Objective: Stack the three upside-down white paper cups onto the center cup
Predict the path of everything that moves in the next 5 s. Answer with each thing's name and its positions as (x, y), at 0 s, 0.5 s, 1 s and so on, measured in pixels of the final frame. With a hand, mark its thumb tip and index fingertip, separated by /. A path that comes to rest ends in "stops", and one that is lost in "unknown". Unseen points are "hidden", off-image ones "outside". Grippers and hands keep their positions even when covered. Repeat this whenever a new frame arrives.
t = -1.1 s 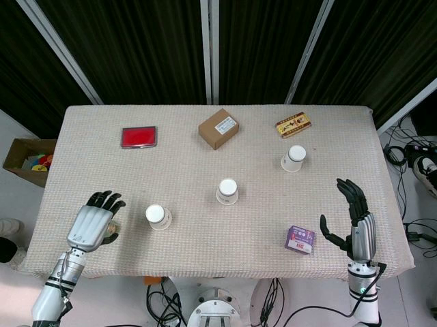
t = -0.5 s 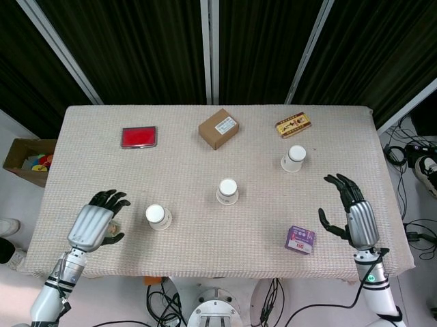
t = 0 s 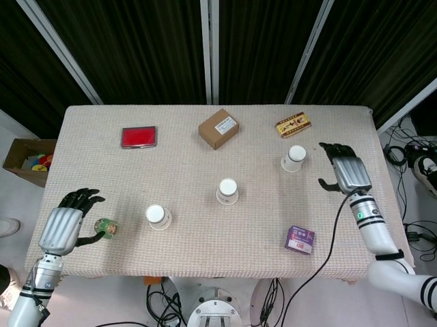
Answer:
white paper cup: (294, 159) (294, 159) (291, 158) (281, 158) (255, 170) (235, 183) (229, 187) stops
white paper cup: (158, 217) (158, 217) (158, 217) (158, 217) (158, 217) (158, 217) (158, 217) (158, 217) (158, 217) (158, 217) (167, 209)
left robot hand: (104, 233)/(104, 200) (94, 232)/(92, 198) (88, 233)/(85, 199) (86, 235)/(83, 201) (90, 236)/(87, 202) (93, 236)/(91, 202) (93, 236)/(92, 202) (110, 243)/(116, 209) (143, 230)/(154, 198) (150, 225)/(159, 202) (158, 216)/(166, 195)
right robot hand: (320, 180)/(320, 144) (308, 169)/(305, 137) (300, 163)/(295, 141) (289, 164)/(284, 143) (267, 177)/(259, 154) (247, 189)/(238, 168) (239, 191)/(229, 171) (251, 198)/(239, 160) (295, 190)/(296, 146) (302, 193)/(304, 150) (306, 193)/(312, 150)

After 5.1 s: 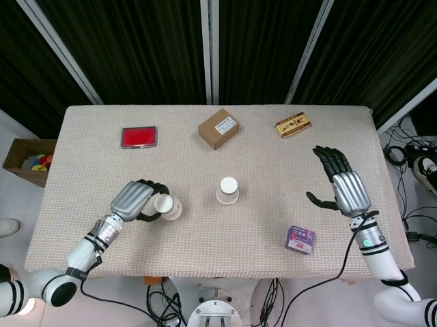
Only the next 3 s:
white paper cup: (169, 207) (210, 189) (224, 182) (228, 183) (231, 189) stops
left robot hand: (160, 215)/(168, 193) (200, 196)/(210, 174) (215, 188)/(226, 167) (221, 188)/(232, 167) (222, 194)/(234, 172) (190, 194)/(205, 162) (107, 188)/(113, 153)
right robot hand: (307, 193)/(313, 150) (322, 194)/(333, 151) (328, 196)/(342, 152) (330, 197)/(344, 154) (331, 198)/(345, 156) (343, 203)/(356, 162) (364, 208)/(378, 168)

